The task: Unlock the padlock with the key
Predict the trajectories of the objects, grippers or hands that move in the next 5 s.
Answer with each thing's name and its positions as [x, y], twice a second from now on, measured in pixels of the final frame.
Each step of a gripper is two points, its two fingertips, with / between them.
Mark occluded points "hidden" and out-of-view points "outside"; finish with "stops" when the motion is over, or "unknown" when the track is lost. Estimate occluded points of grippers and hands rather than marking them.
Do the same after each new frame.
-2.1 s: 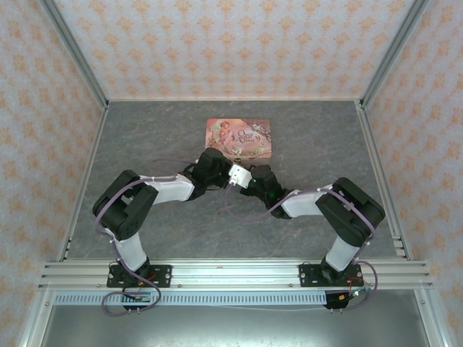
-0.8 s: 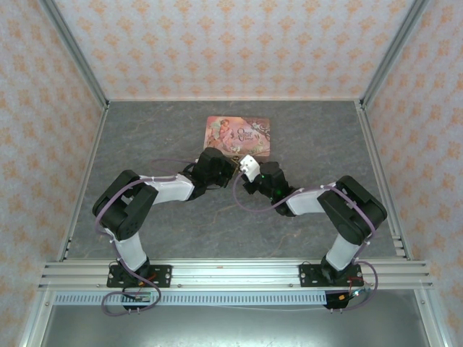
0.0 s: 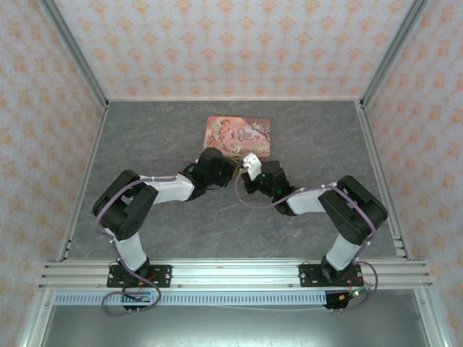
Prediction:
small blue padlock: [237, 165] [242, 163] [245, 163] [247, 163] [244, 166] [243, 166] [243, 166] [244, 170] stops
small silver key: hidden hidden [250, 168] [252, 168] [246, 171] [245, 172] [244, 173] [242, 176] stops
robot's left gripper: [236, 167]/[237, 165] [232, 170]/[235, 163] [209, 162]/[216, 150] [197, 162]/[206, 148] [198, 153]/[211, 138] [204, 143]/[220, 132] [204, 151]/[219, 142] [206, 165]/[220, 156] [209, 168]/[223, 158] stops
robot's right gripper: [243, 169]/[243, 169] [246, 170]/[246, 170] [251, 167]/[251, 167] [253, 169]/[253, 169] [257, 166]/[261, 170] [258, 162]/[265, 167] [257, 160]/[266, 167] [254, 161]/[262, 165] [251, 170]/[259, 171] [247, 171]/[253, 172] [243, 169]/[249, 170]

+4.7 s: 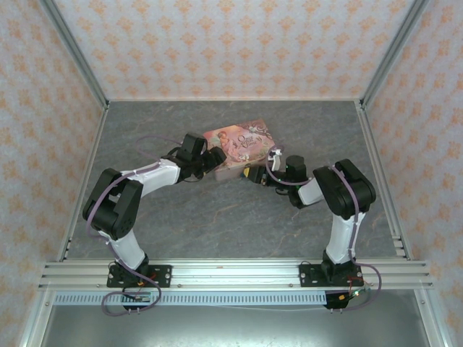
pink storybook tin box: [240, 148] [240, 148] [240, 148] [239, 148] [239, 149] [238, 150] [234, 152] [232, 153] [230, 152] [224, 150] [223, 150]
small blue padlock: [245, 173] [244, 173] [244, 175] [246, 175] [249, 175] [252, 174] [254, 170] [255, 166] [265, 166] [271, 191] [268, 200]
small silver key: [241, 179] [241, 179] [240, 180] [243, 181] [247, 182] [250, 181] [251, 176] [252, 172] [263, 173] [271, 197] [268, 207]
robot's left gripper: [209, 168]/[223, 158] [209, 168]/[223, 158] [209, 168]/[223, 158] [208, 168]/[222, 158] [210, 170]/[224, 160] [216, 178]/[229, 164] [219, 181]/[231, 168] [217, 183]/[230, 169] [204, 180]/[218, 166] [191, 170]/[209, 157] [179, 157]/[198, 143]
robot's right gripper: [245, 171]/[251, 171] [244, 170]/[248, 170] [246, 170]/[248, 170] [248, 171]/[248, 171] [251, 170]/[251, 170] [255, 169]/[255, 169] [258, 164]/[258, 164] [260, 161]/[260, 161] [271, 157]/[271, 157] [272, 185]/[272, 185] [267, 203]/[267, 203]

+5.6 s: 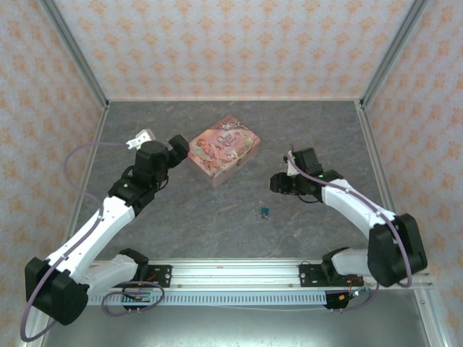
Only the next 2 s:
robot's left gripper: [159, 155]/[180, 140] [127, 153]/[155, 142] [127, 163]/[154, 156] [136, 158]/[163, 156] [138, 164]/[164, 162]
robot's right gripper: [272, 185]/[280, 185] [315, 155]/[341, 162] [314, 163]/[338, 170] [311, 158]/[335, 163] [311, 158]/[335, 163]

